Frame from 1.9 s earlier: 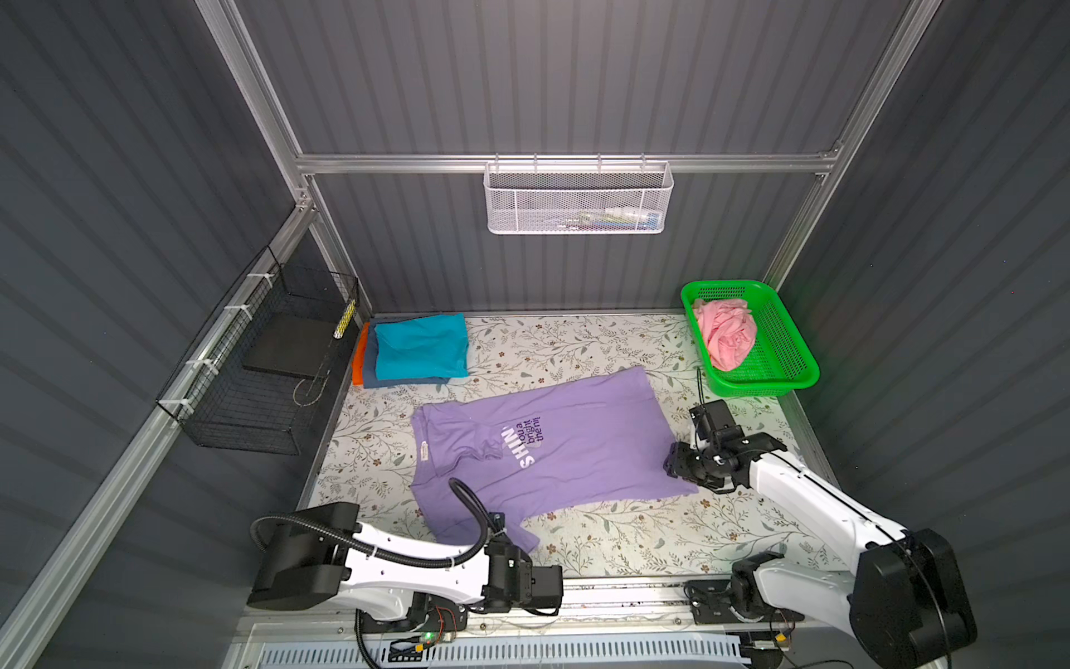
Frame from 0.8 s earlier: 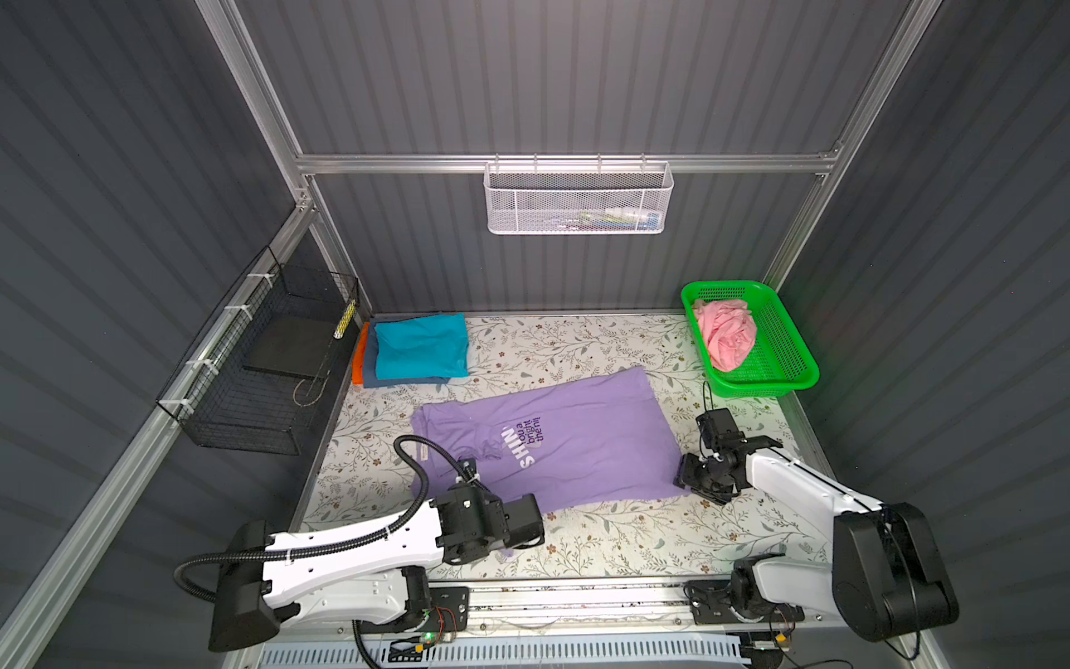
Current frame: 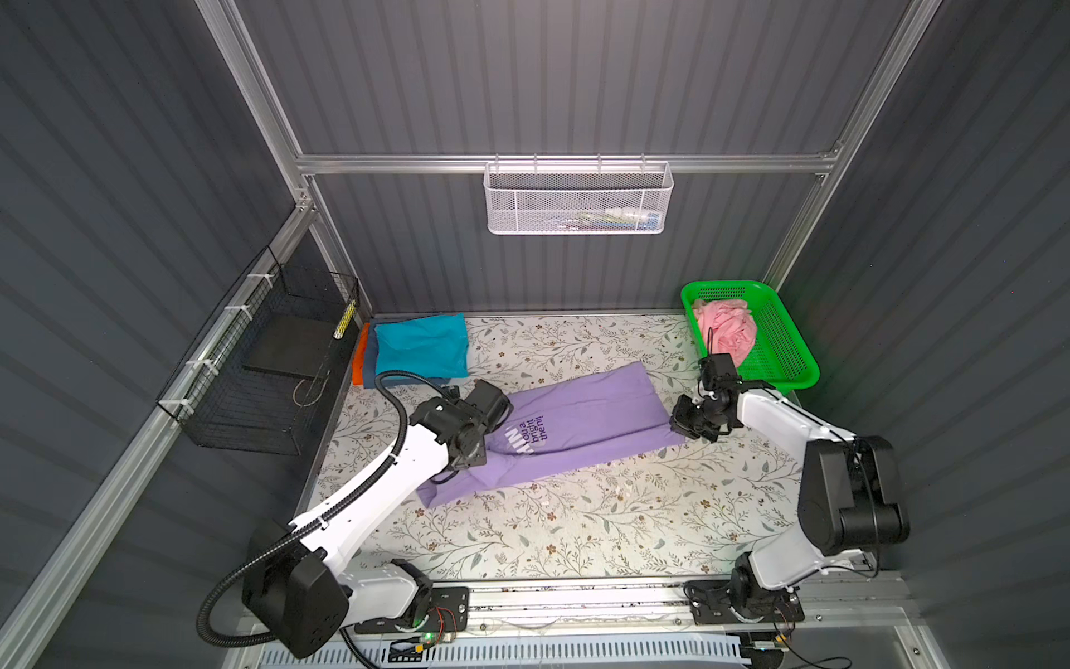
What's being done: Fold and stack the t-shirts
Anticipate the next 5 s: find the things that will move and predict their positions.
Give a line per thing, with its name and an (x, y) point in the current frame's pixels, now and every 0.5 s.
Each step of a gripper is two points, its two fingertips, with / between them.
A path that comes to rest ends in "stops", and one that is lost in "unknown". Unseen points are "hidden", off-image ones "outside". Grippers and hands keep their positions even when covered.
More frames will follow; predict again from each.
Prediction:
purple t-shirt: (543, 433) (539, 432) (538, 433) (537, 433) (537, 433) (537, 433) (537, 433) (547, 434) (573, 437) (600, 447) (598, 449)
robot's left gripper: (452, 455)/(453, 455) (456, 450)/(457, 450) (443, 407)/(466, 404) (445, 407)/(446, 407) (446, 461)/(447, 461) (449, 461)/(449, 461) (447, 466)/(448, 466) (466, 430)/(466, 429) (482, 441)/(483, 441) (539, 395)/(539, 395) (560, 359)/(568, 359)
robot's right gripper: (673, 429)/(673, 429) (658, 406)/(674, 415) (619, 384)/(638, 386) (528, 454)/(528, 454) (494, 476)/(494, 476) (489, 476)/(489, 476) (506, 391)/(506, 391) (587, 409)/(588, 409) (624, 441)/(624, 441) (624, 492)/(625, 492) (541, 477)/(542, 476)

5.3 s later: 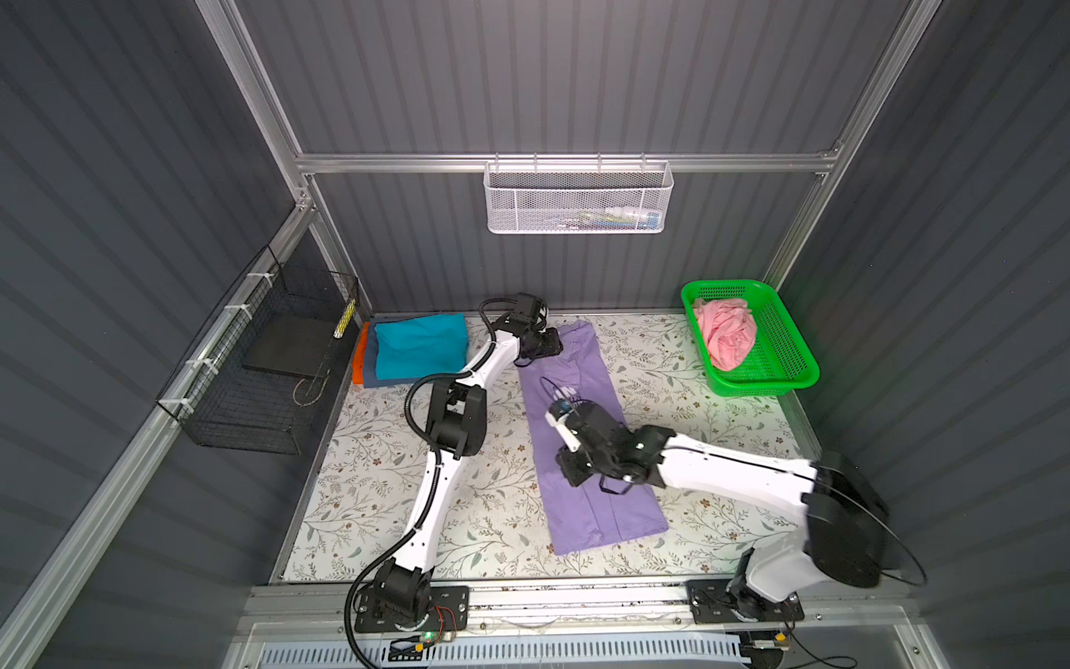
purple t-shirt: (587, 442) (582, 442) (573, 442) (573, 442) (573, 440) (571, 431) (568, 401) (565, 391) stops
robot's left gripper: (552, 350)/(564, 347) (542, 368)/(550, 367) (515, 471)/(527, 471) (515, 534)/(541, 535) (543, 552)/(555, 553) (546, 527)/(548, 527) (535, 430)/(536, 430) (532, 404)/(538, 403) (504, 365)/(514, 362) (550, 411)/(551, 411) (531, 364)/(536, 363)
robot's right gripper: (556, 461)/(562, 457) (641, 494)/(647, 493) (615, 508)/(621, 507) (633, 533)/(649, 533) (633, 540)/(645, 542) (633, 516)/(633, 516) (605, 423)/(605, 423) (594, 389)/(597, 390) (605, 364)/(608, 365) (574, 410)/(574, 410) (571, 369)/(572, 369)

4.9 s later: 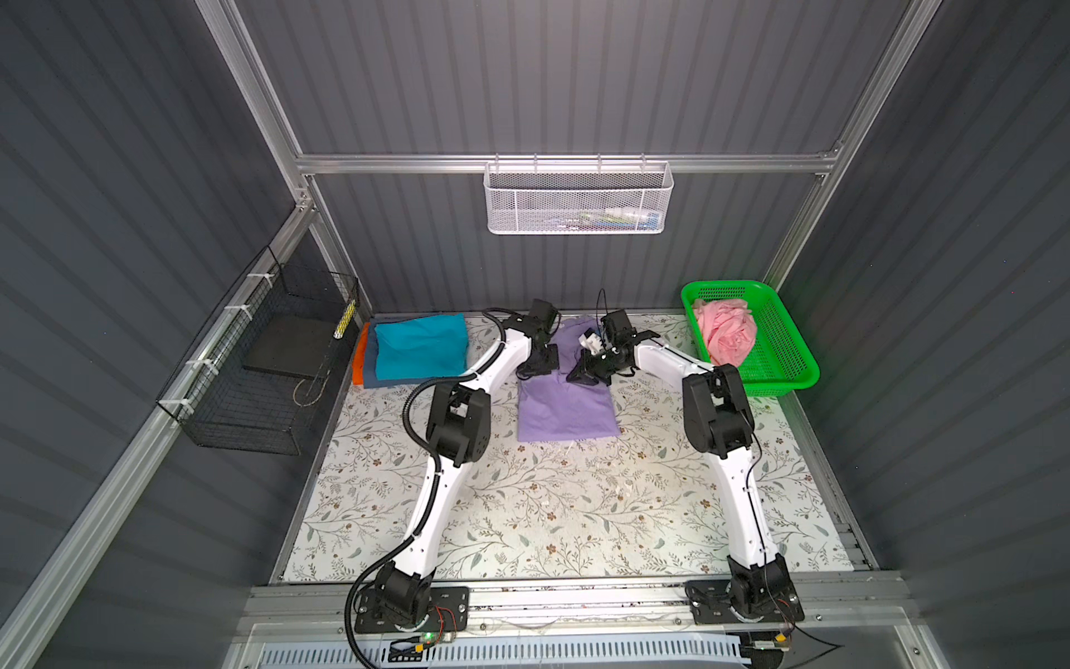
purple t-shirt: (565, 383) (565, 383) (565, 383) (571, 389) (572, 390) (572, 391) (572, 396) (580, 425) (578, 425) (572, 418) (573, 410)
robot's left gripper: (542, 371)/(546, 371) (514, 386)/(520, 385) (529, 381)/(531, 381) (509, 368)/(518, 365) (506, 430)/(528, 427) (519, 443)/(538, 437) (533, 448)/(534, 448) (531, 454)/(532, 453) (541, 417)/(542, 416) (532, 380)/(533, 380) (515, 367)/(529, 356)
robot's right gripper: (566, 380)/(566, 380) (597, 381)/(597, 381) (598, 422)/(598, 422) (606, 431)/(606, 431) (617, 432)/(623, 434) (620, 448)/(632, 452) (624, 453)/(625, 453) (642, 470)/(643, 471) (636, 430)/(636, 431) (624, 393)/(624, 393) (618, 385)/(630, 395)

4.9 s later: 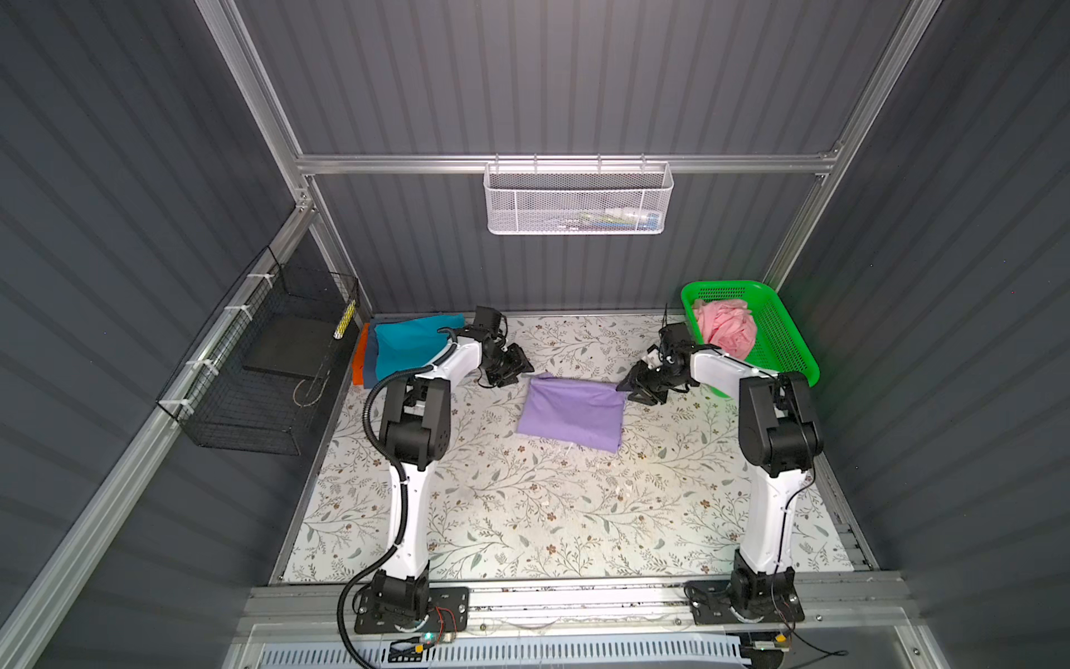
purple t-shirt: (573, 411) (573, 406) (573, 406) (578, 415) (578, 415) (580, 406) (511, 355) (464, 339) (444, 332) (441, 342) (441, 345)
robot's left gripper: (518, 378)/(533, 369) (530, 354)/(534, 352) (535, 401)/(540, 398) (525, 420)/(543, 413) (519, 430)/(538, 423) (540, 405)/(541, 405) (479, 323)/(480, 323) (431, 321)/(432, 321) (418, 316)/(420, 315) (383, 325)/(406, 317) (407, 339)/(411, 338)
robot's right gripper: (616, 389)/(627, 397) (628, 362)/(629, 363) (608, 430)/(609, 430) (626, 404)/(626, 404) (637, 410)/(637, 410) (637, 412)/(638, 412) (628, 424)/(629, 424) (622, 425)/(623, 425) (618, 427)/(618, 427) stops

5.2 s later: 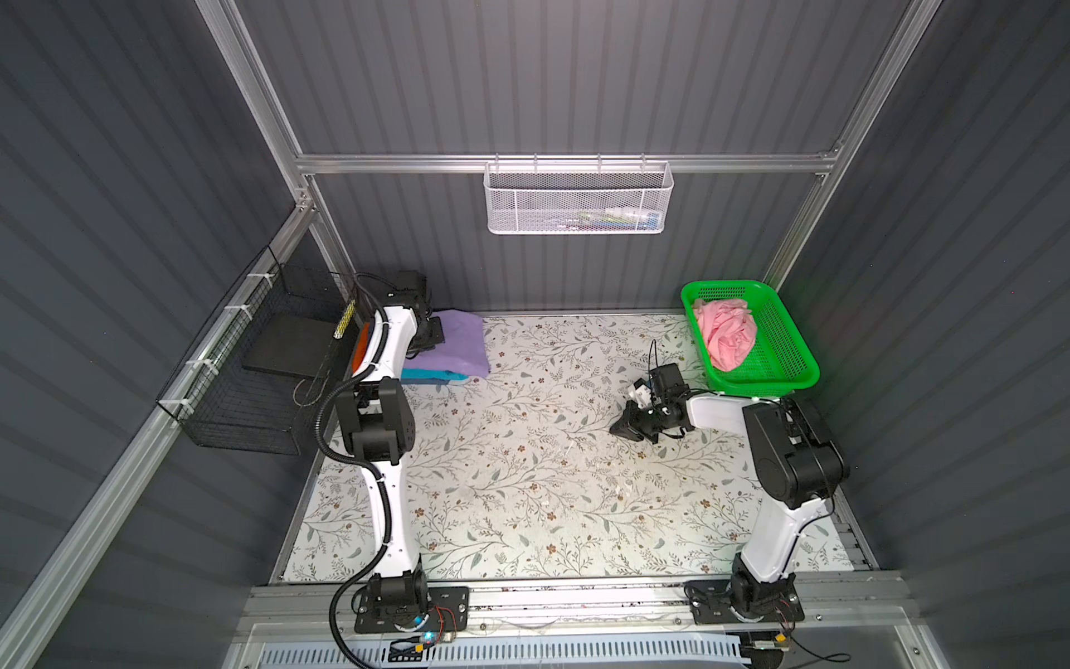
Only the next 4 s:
robot's left gripper: (425, 347)/(427, 347) (413, 368)/(414, 368) (371, 355)/(414, 337) (373, 387)/(414, 366) (384, 431)/(426, 415) (382, 443)/(423, 427) (389, 428)/(430, 418) (408, 434)/(446, 428) (418, 402)/(456, 400)
robot's right gripper: (610, 432)/(610, 432) (618, 424)/(618, 424) (663, 364)/(680, 365) (695, 369)/(743, 373) (690, 402)/(736, 404) (689, 407)/(734, 411) (689, 399)/(732, 401) stops

